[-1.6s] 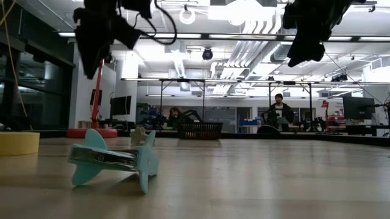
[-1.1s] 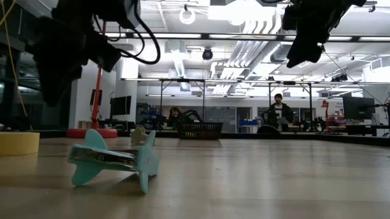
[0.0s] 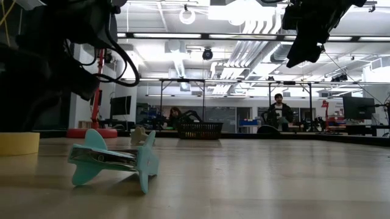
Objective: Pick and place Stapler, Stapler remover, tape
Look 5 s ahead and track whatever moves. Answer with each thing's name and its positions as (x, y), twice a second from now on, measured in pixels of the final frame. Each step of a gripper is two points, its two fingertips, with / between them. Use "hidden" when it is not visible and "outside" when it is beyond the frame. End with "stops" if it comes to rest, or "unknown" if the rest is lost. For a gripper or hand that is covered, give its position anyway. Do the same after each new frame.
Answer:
yellow tape roll: (11, 144) (64, 116) (117, 89) (182, 43) (217, 8) (220, 0) (220, 0) (221, 0) (222, 3) (240, 25) (305, 48)
robot's left gripper: (19, 139)/(10, 136) (20, 138)/(19, 138) (88, 113)/(87, 112) (184, 46)/(184, 45) (211, 10)/(212, 9) (213, 4)/(214, 4) (213, 5)/(215, 4) (214, 5)/(215, 4) (215, 4)/(218, 1) (200, 8)/(206, 3) (170, 12)/(172, 13)
robot's right gripper: (288, 59)/(288, 67) (288, 59)/(288, 67) (283, 55)/(282, 63) (264, 30)/(261, 40) outside/(249, 7) outside/(229, 1) outside outside outside (222, 19)/(222, 22) (293, 51)/(294, 53)

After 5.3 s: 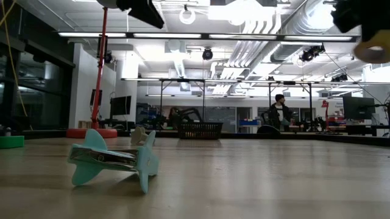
robot's left gripper: (162, 22)/(162, 26) (158, 26)/(154, 33) (159, 26)/(155, 32) (160, 26)/(155, 32) (159, 25)/(155, 31) (157, 24)/(153, 29) (154, 28)/(152, 28) (156, 41)/(158, 40) (107, 61)/(113, 59) (51, 81)/(65, 82) (22, 108)/(43, 108)
robot's right gripper: (362, 44)/(365, 46) outside outside outside outside outside (361, 49)/(355, 59) (314, 61)/(310, 67) (300, 65)/(298, 70) (282, 66)/(280, 71) (277, 71)/(274, 76)

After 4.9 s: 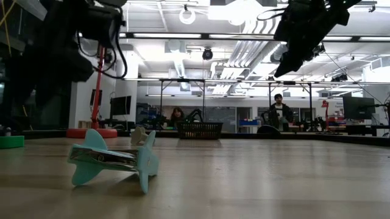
green tape roll: (9, 142) (9, 142) (9, 142) (10, 142) (50, 134) (143, 94) (200, 46) (205, 33) (207, 30) (199, 56) (189, 108)
robot's left gripper: (21, 101)/(41, 102) (9, 123)/(33, 122) outside/(17, 138) (1, 142)/(13, 143) (18, 142)/(21, 142) (150, 104)/(153, 103) (202, 42)/(204, 40) (205, 36)/(207, 34) (208, 32)/(210, 30) (197, 53)/(199, 52) (189, 102)/(191, 102)
robot's right gripper: (278, 72)/(275, 77) (276, 71)/(274, 76) (275, 71)/(273, 76) (275, 70)/(273, 75) (275, 70)/(273, 75) (269, 63)/(267, 69) (248, 28)/(244, 36) (225, 20)/(222, 27) (213, 23)/(210, 29) (219, 27)/(218, 34) (234, 32)/(235, 38)

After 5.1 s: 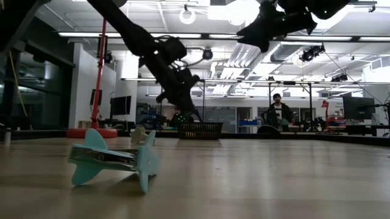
green tape roll: (188, 119) (196, 129) (196, 131) (196, 133) stops
robot's left gripper: (188, 109)/(191, 108) (194, 121)/(197, 120) (188, 121)/(190, 121) (185, 122)/(193, 121) (181, 114)/(193, 113) (157, 104)/(164, 106) (149, 103)/(146, 102) (154, 111)/(147, 108) (146, 128)/(141, 129) (145, 132)/(141, 136) (133, 141)/(130, 143)
robot's right gripper: (236, 34)/(236, 40) (238, 40)/(239, 46) (238, 39)/(239, 45) (239, 38)/(239, 44) (239, 38)/(239, 45) (240, 40)/(240, 47) (242, 40)/(241, 47) (244, 37)/(242, 44) (245, 38)/(243, 45) stops

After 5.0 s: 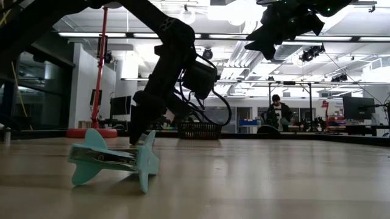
beige staple remover: (141, 136) (141, 136) (131, 120) hidden hidden hidden hidden hidden hidden hidden hidden
robot's left gripper: (133, 141)/(130, 143) (132, 141)/(129, 142) (124, 125)/(120, 124) (96, 87)/(88, 82) outside outside outside outside outside outside (46, 91)/(63, 65)
robot's right gripper: (246, 40)/(245, 47) (246, 40)/(245, 47) (246, 40)/(245, 47) (247, 41)/(245, 49) (247, 41)/(246, 49) (247, 41)/(246, 49) (247, 42)/(246, 50) (248, 43)/(247, 51) (252, 43)/(251, 52) (270, 22)/(268, 33) (285, 10)/(282, 21)

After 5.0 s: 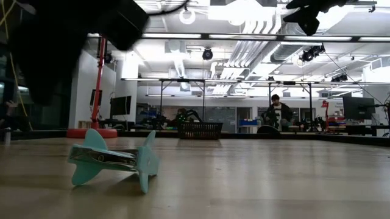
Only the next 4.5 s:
teal staple remover: (115, 161) (115, 161) (115, 161) (124, 161) (135, 160) (134, 156) (164, 152) (174, 151) (177, 151) (180, 150)
robot's left gripper: (46, 91)/(63, 65) (101, 139)/(174, 95) (66, 168)/(174, 118) (52, 184)/(155, 149) (103, 180)/(187, 148) (91, 164)/(151, 144) (131, 141)/(182, 120) (138, 144)/(147, 117) (137, 125)/(105, 118) (181, 137)/(138, 141)
robot's right gripper: (285, 10)/(282, 21) (289, 7)/(286, 18) (291, 9)/(288, 20) (292, 10)/(288, 21) (292, 10)/(288, 21) (292, 10)/(288, 21) (293, 10)/(289, 21) (295, 12)/(291, 23) (295, 13)/(291, 24) (296, 14)/(293, 26)

